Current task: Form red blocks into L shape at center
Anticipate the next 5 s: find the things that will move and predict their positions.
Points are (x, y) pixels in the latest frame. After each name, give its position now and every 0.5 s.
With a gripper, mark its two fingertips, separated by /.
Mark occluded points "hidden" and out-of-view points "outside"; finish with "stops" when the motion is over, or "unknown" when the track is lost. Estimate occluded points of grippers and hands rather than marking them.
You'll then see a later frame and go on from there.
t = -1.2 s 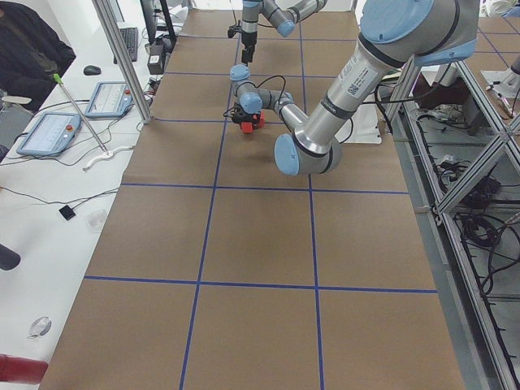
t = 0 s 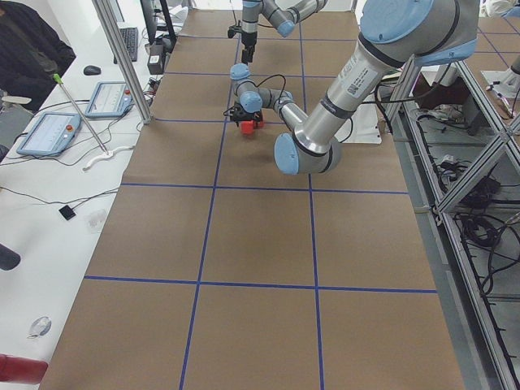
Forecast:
robot's left gripper: (257, 127)/(239, 126) (256, 122)/(238, 121) (262, 125)/(244, 124) (270, 152)/(252, 143) (257, 196)/(244, 177) (243, 252)/(240, 224) (242, 256)/(240, 228) (242, 254)/(240, 226) (240, 248)/(239, 220) (238, 256)/(237, 228) (235, 266)/(237, 238)
robot's right gripper: (246, 70)/(250, 64) (246, 70)/(250, 63) (245, 70)/(250, 63) (241, 64)/(246, 57) (238, 43)/(242, 38) (246, 21)/(247, 15) (249, 13)/(249, 6) stops

